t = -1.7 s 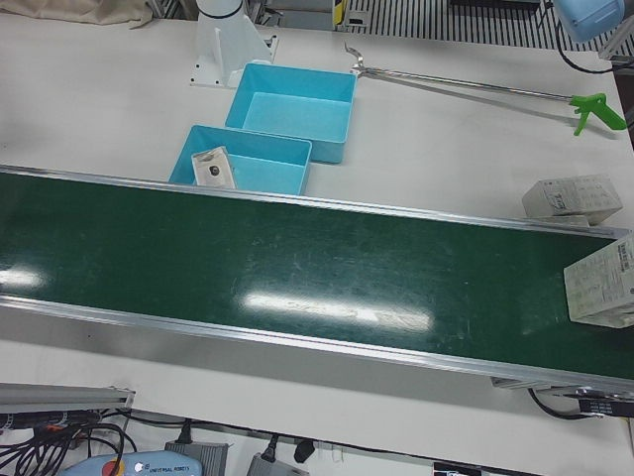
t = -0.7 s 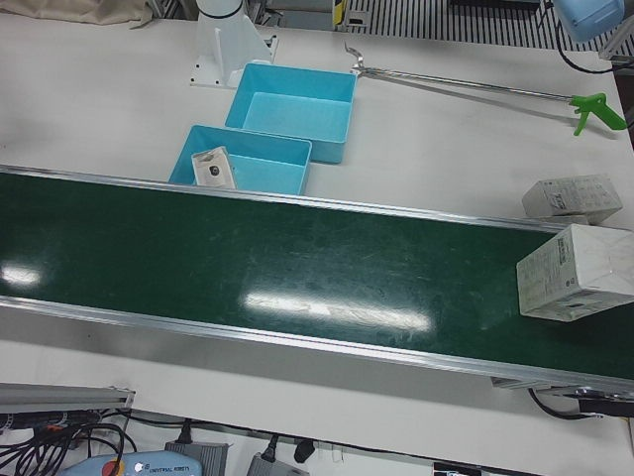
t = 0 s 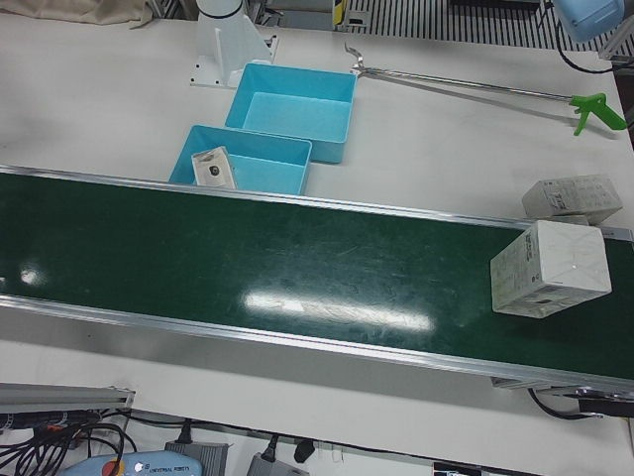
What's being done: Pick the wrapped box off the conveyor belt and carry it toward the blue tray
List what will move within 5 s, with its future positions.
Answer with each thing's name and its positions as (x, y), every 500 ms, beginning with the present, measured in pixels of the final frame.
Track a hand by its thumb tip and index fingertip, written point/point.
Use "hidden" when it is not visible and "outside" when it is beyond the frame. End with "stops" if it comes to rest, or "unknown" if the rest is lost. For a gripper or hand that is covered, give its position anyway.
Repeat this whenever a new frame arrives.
white plastic-wrapped box: (546, 270) (521, 267) (496, 265) (471, 262) (450, 259) (427, 256) (401, 253) (376, 250) (349, 247) (323, 244) (301, 242)

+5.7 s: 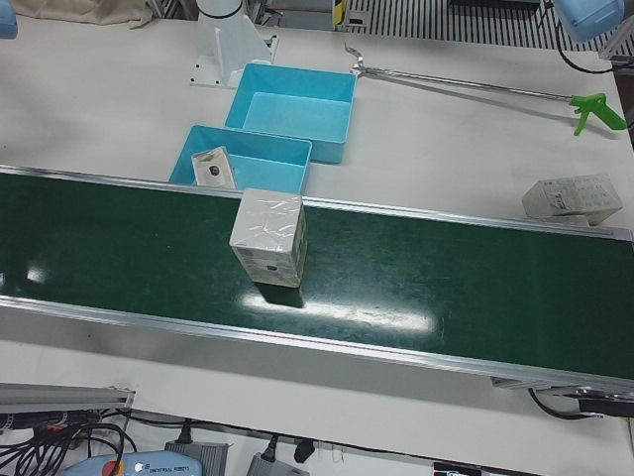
white plastic-wrapped box: (270, 238) (244, 235) (217, 232) (190, 229) (170, 227) (151, 225) (134, 223) (111, 220) (88, 217) (67, 215) (47, 213)

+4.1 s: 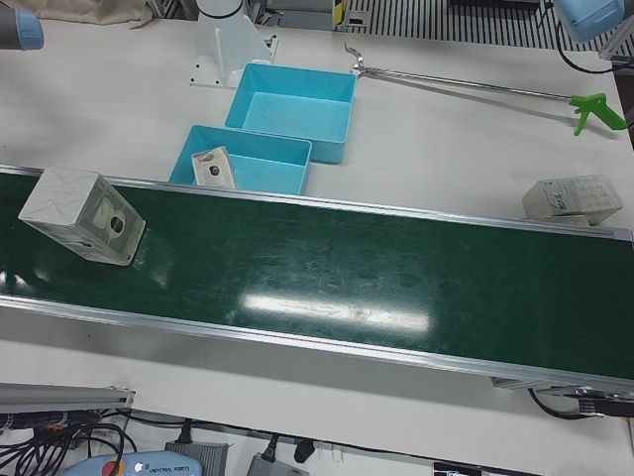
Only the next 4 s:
white plastic-wrapped box: (85, 217) (65, 215) (45, 213) (25, 209) (11, 193) (34, 170) (128, 133) (199, 115) (221, 139)
five-fingered robot hand: outside outside outside (27, 156)/(5, 248) (12, 143)/(2, 224) (33, 123)/(29, 194) (125, 93)/(116, 151) (190, 70)/(182, 130) (197, 65)/(200, 160)

